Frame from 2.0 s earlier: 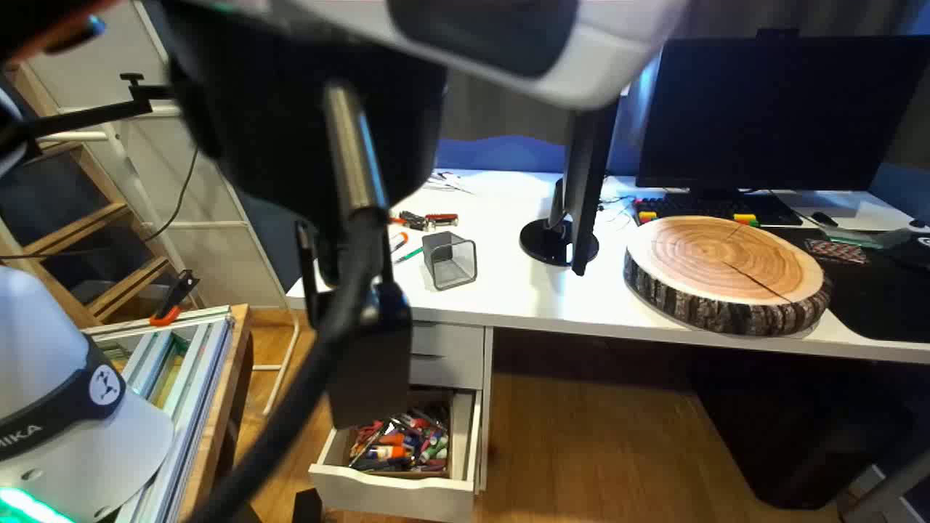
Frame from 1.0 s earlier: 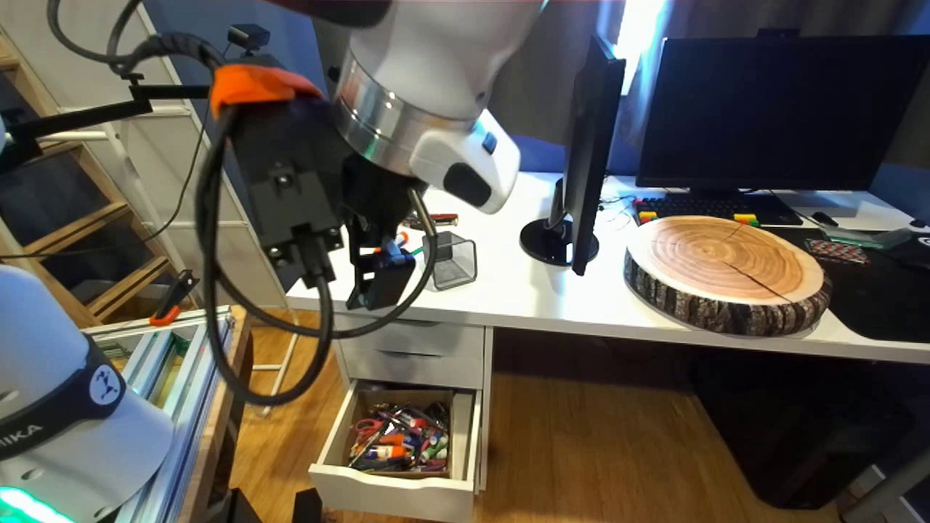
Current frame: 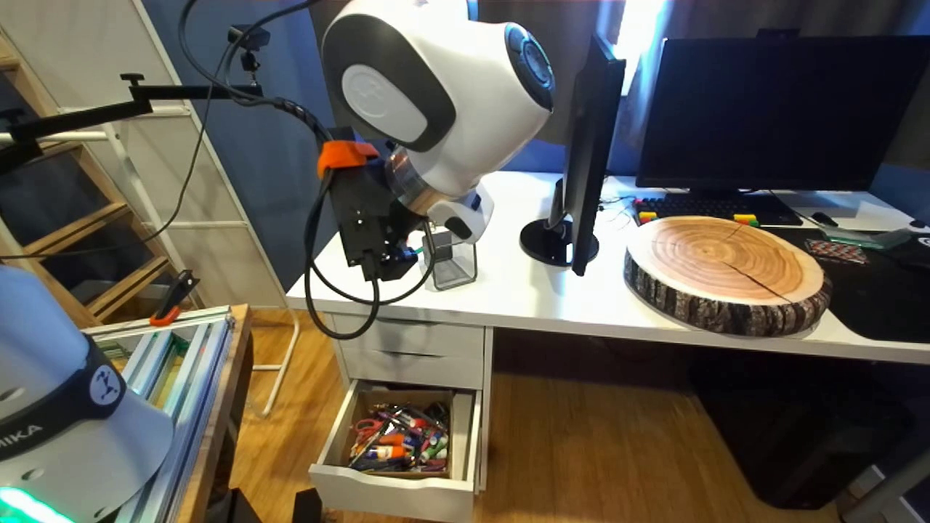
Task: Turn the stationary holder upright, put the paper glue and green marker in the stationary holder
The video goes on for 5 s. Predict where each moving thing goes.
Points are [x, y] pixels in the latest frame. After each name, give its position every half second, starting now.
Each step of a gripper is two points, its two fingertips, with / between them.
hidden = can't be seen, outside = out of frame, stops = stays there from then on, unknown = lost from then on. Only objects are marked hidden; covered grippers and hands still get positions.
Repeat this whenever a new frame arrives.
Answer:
black mesh stationery holder: [449, 260] [449, 260] [449, 260] [449, 260] [449, 260] [449, 260] [450, 251] [452, 241] [456, 241] [470, 246] [474, 252]
gripper: [370, 273]/[355, 218] [393, 248]/[377, 197] [438, 254]/[418, 210] [461, 256]/[444, 214] [461, 267]/[446, 229] [451, 253]/[445, 233] [450, 235]/[449, 232] [440, 213]/[439, 211] [430, 211]/[428, 210] [461, 224]/[458, 223] [460, 230]/[458, 230]

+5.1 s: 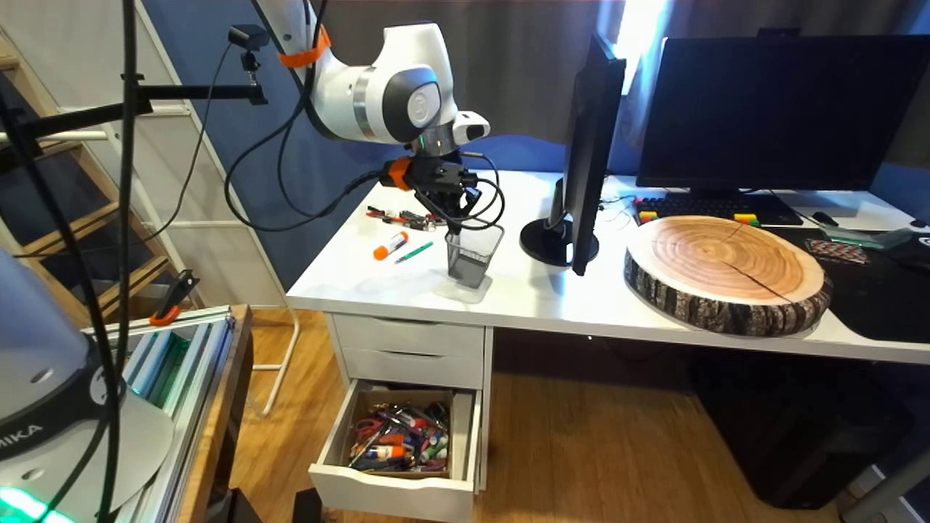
glue stick with orange cap: [389, 245] [389, 245] [389, 245] [389, 245] [390, 245] [390, 245] [391, 245] [393, 242] [395, 239] [396, 233] [390, 203]
gripper: [457, 232]/[455, 231] [455, 237]/[444, 236] [463, 210]/[431, 206] [405, 201]/[371, 186] [389, 224]/[353, 208] [394, 248]/[360, 230] [395, 251]/[361, 234] [397, 255]/[368, 242] [397, 254]/[383, 248] [401, 239]/[390, 234] [394, 210]/[382, 206]

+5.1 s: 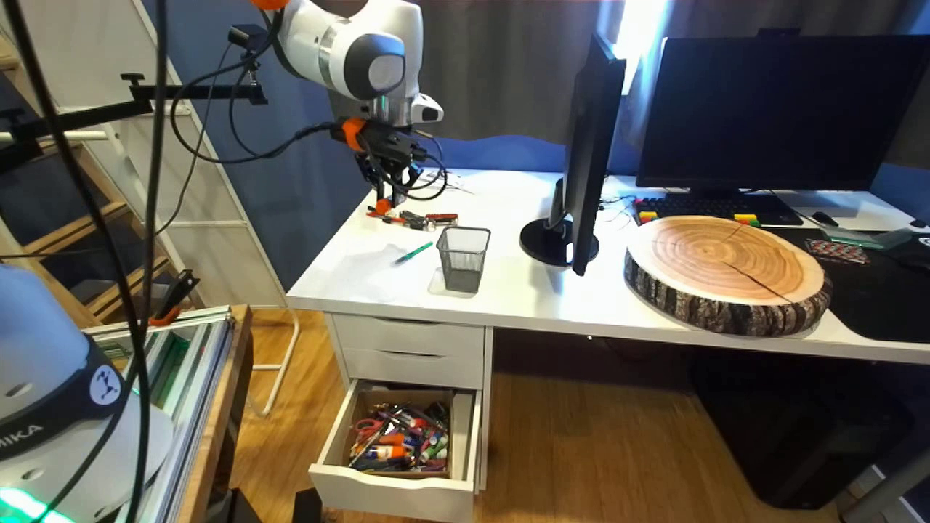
glue stick with orange cap: [389, 199] [401, 185] [413, 170] [431, 185] [449, 199] [459, 208] [469, 218] [478, 227] [475, 233] [470, 252] [468, 264]
gripper: [396, 205]/[383, 201] [423, 176]/[409, 174] [423, 177]/[409, 176] [441, 182]/[426, 184] [459, 191]/[444, 195] [470, 204]/[456, 208] [482, 212]/[469, 216] [487, 218]/[474, 222] [484, 221]/[470, 225] [487, 222]/[461, 228] [495, 211]/[455, 222]

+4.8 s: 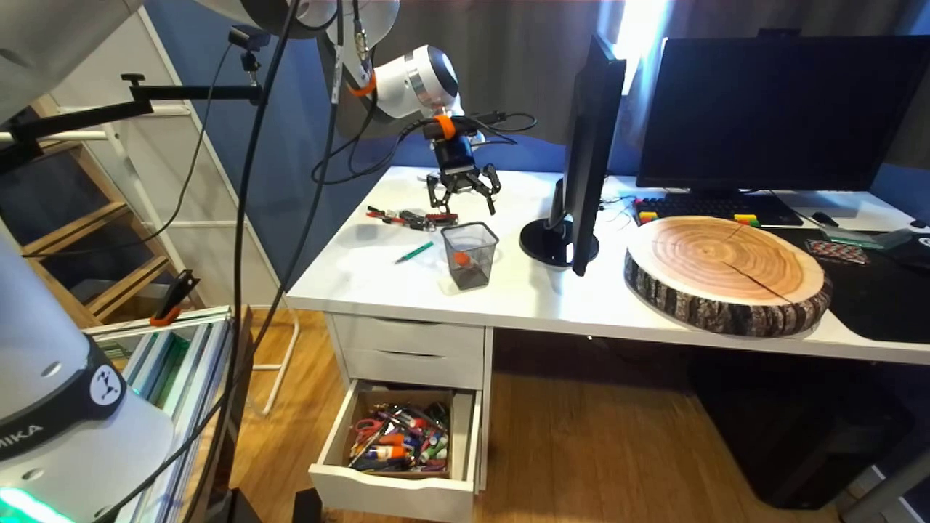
gripper: [493, 213]/[456, 223] [520, 192]/[475, 203] [534, 169]/[485, 180] [517, 176]/[468, 183] [458, 178]/[416, 173] [449, 203]/[411, 199] [445, 221]/[407, 217] [442, 233]/[408, 227] [440, 246]/[413, 240] [432, 249]/[422, 247] [433, 236]/[430, 235]

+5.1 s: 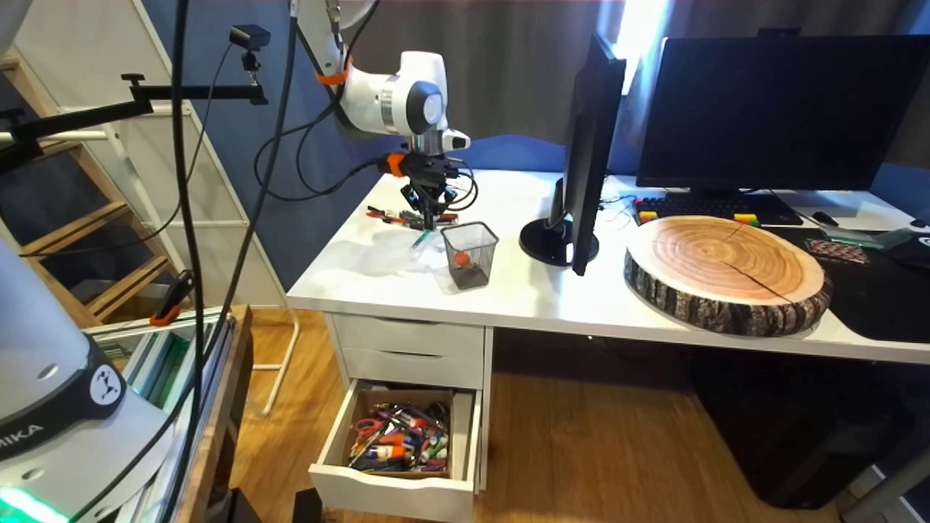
green marker: [423, 237] [421, 194] [421, 186] [424, 183] [432, 180] [441, 177] [449, 174] [450, 185] [450, 187] [458, 195] [467, 206]
gripper: [434, 228]/[430, 227] [435, 182]/[431, 182] [435, 173]/[432, 173] [437, 171]/[434, 171] [449, 148]/[446, 148] [453, 146]/[449, 146] [457, 154]/[453, 154] [458, 164]/[454, 164] [458, 165]/[454, 165] [465, 170]/[461, 170] [475, 182]/[471, 181]

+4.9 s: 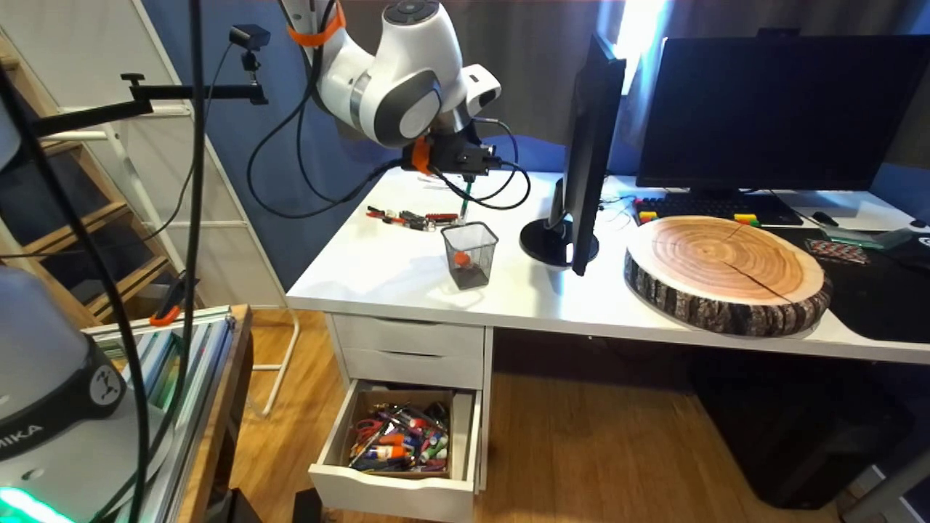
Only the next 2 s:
green marker: [465, 202] [472, 217] [476, 232] [474, 238] [472, 244]
gripper: [472, 179]/[468, 178] [477, 191]/[473, 191] [486, 200]/[471, 201] [493, 188]/[457, 188] [495, 178]/[452, 176]

